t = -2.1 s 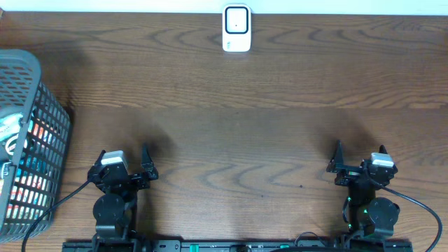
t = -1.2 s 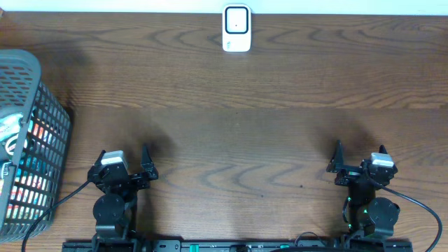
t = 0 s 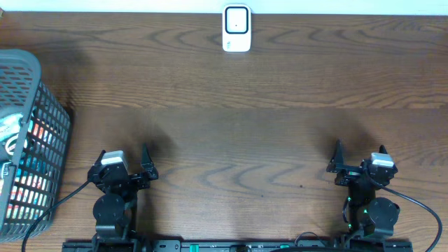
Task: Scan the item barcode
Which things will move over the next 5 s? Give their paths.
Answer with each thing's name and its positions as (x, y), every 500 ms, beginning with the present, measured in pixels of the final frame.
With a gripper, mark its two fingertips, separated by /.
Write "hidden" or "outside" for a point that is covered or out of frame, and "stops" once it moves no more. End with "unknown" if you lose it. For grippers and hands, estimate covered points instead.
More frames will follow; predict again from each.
left gripper: (104, 150)/(145, 143) (104, 150)/(145, 143) (104, 150)/(145, 143) (104, 150)/(145, 143) (104, 150)/(145, 143) (104, 150)/(145, 143) (104, 150)/(145, 143) (109, 146)/(150, 143) (106, 135)/(151, 135) (62, 99)/(128, 93) (10, 48)/(48, 46)

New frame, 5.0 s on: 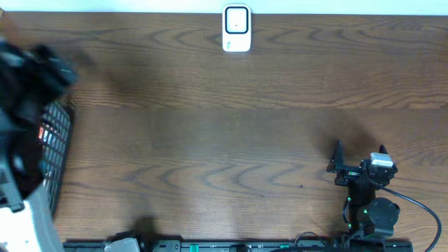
yellow and white snack bag: hidden (17, 190) (17, 190) (17, 190) hidden (3, 181) (57, 142) (126, 102) (195, 61) (278, 143) (277, 143)
left gripper: (10, 48)/(48, 46) outside outside (0, 155)/(10, 154) (1, 174)/(9, 175) (0, 181)/(5, 182) outside outside (196, 78)/(200, 76) (188, 122)/(209, 124) (227, 112)/(246, 127)

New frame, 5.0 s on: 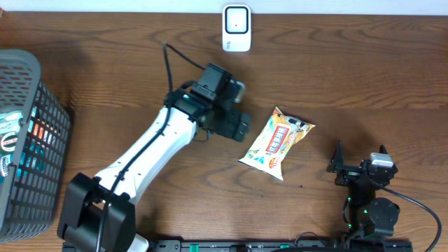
yellow and white snack bag: (277, 143) (280, 144) (275, 143) (244, 133) (214, 122) (188, 114) (184, 114) stops
left gripper: (227, 112)/(246, 127) (252, 130)/(267, 145) (267, 142)/(278, 156) (243, 133)/(253, 144) (219, 124)/(228, 133) (187, 107)/(200, 114) (143, 78)/(172, 84) outside (0, 130)/(10, 129) (1, 142)/(14, 144) (2, 152)/(18, 156)

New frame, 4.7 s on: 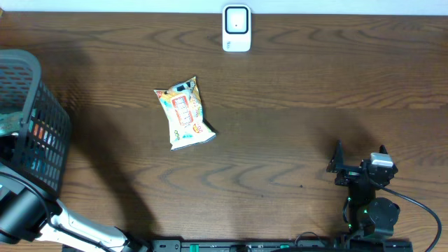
blue mouthwash bottle: (27, 164) (27, 164) (27, 165) (27, 167) (27, 168) (27, 168) (27, 168) (23, 172) hidden (53, 45) (176, 75)
left gripper: (1, 150)/(18, 154) (2, 152)/(19, 157) (2, 154)/(20, 159) (3, 157)/(21, 162) (7, 160)/(25, 171) (10, 161)/(25, 172) (10, 161)/(25, 172) (8, 165)/(23, 177) outside (41, 46)/(53, 34) (175, 78)/(188, 68)

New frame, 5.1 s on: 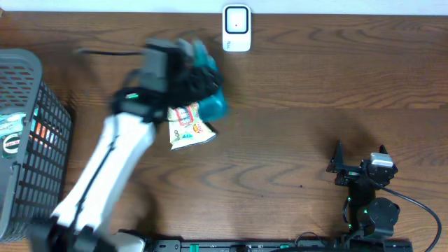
blue mouthwash bottle: (207, 83) (221, 121) (222, 130) (223, 137) stops
left gripper: (209, 85)/(221, 77) (211, 119)/(234, 119) (210, 125)/(238, 128) (188, 116)/(226, 119) (81, 43)/(146, 43) outside outside (0, 132)/(13, 130) (0, 128)/(12, 125) stops

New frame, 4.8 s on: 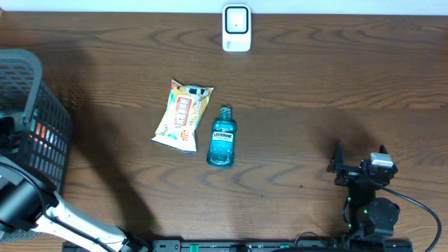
dark green packet with round white logo: (13, 143) (13, 150) (14, 157) (14, 163) (12, 158) (10, 155) (10, 154) hidden (153, 63) (196, 86) (262, 123)
left gripper: (0, 126)/(12, 122) (1, 133)/(14, 129) (1, 139)/(16, 137) (0, 140)/(12, 141) (1, 145)/(15, 145) (3, 149)/(16, 148) (3, 150)/(15, 148) outside (143, 57)/(157, 70) (187, 84)/(203, 92) (252, 125)/(271, 128)

